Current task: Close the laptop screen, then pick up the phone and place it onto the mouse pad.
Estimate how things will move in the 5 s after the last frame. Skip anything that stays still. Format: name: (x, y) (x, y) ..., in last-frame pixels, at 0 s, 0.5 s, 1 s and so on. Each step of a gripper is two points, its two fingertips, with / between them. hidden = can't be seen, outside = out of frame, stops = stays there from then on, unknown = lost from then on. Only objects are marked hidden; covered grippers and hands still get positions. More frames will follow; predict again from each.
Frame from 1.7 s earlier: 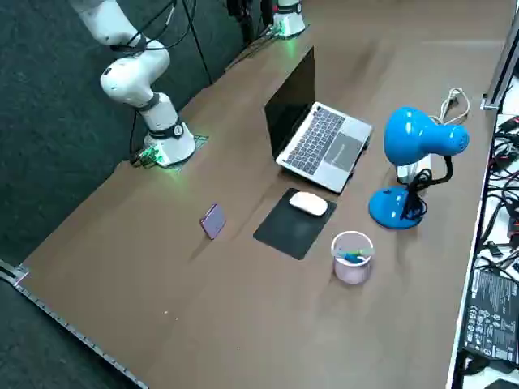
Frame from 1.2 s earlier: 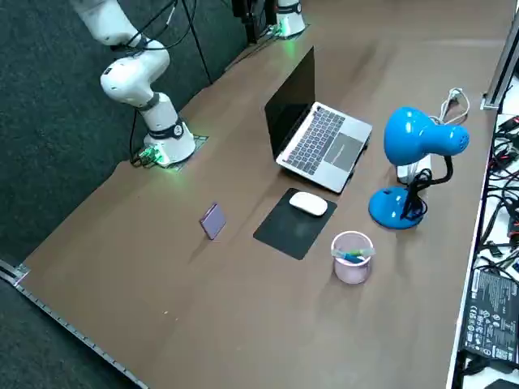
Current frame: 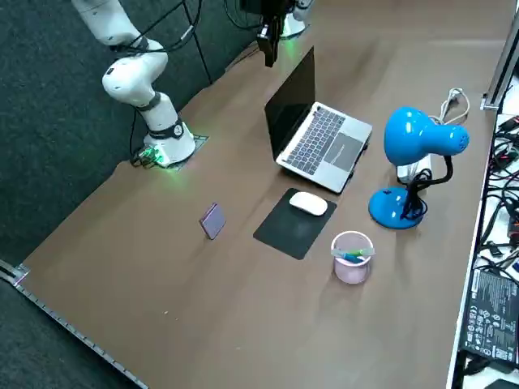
silver laptop: (316, 130) (317, 130) (319, 131) (320, 133) (323, 139) (325, 144) stops
black robot gripper: (269, 66)/(273, 61) (278, 73)/(282, 68) (287, 80)/(291, 75) (298, 89)/(301, 84) (312, 104)/(315, 99) (326, 119)/(329, 113) (315, 132)/(319, 126) (292, 145)/(295, 138) (268, 158)/(272, 149) (250, 175)/(254, 165) (233, 194)/(238, 184)

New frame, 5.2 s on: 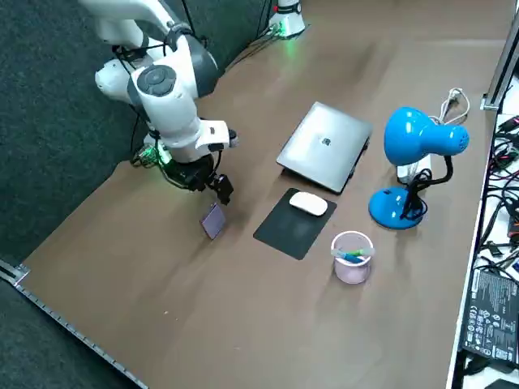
purple folded phone: (212, 221) (212, 221) (221, 220) (234, 217) (247, 215) (276, 215) (296, 217) (297, 221) (299, 225) stops
black robot gripper: (225, 203)/(230, 193) (219, 214)/(222, 204) (224, 216)/(226, 207) (236, 215)/(238, 206) (248, 213)/(249, 205) (277, 214)/(278, 206) (297, 216)/(298, 208) (299, 220)/(300, 212) (301, 224)/(301, 215) (301, 226)/(303, 217) (301, 222)/(303, 211)

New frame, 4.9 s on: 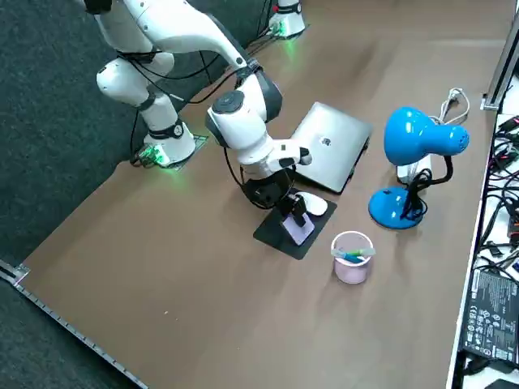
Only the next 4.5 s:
black robot gripper: (301, 225)/(303, 214) (299, 207)/(302, 197) (300, 187)/(304, 178) (307, 162)/(311, 153) (307, 133)/(311, 118) (307, 103)/(312, 83) (303, 76)/(310, 52) (280, 63)/(291, 42) (259, 52)/(275, 32) (253, 46)/(270, 28)

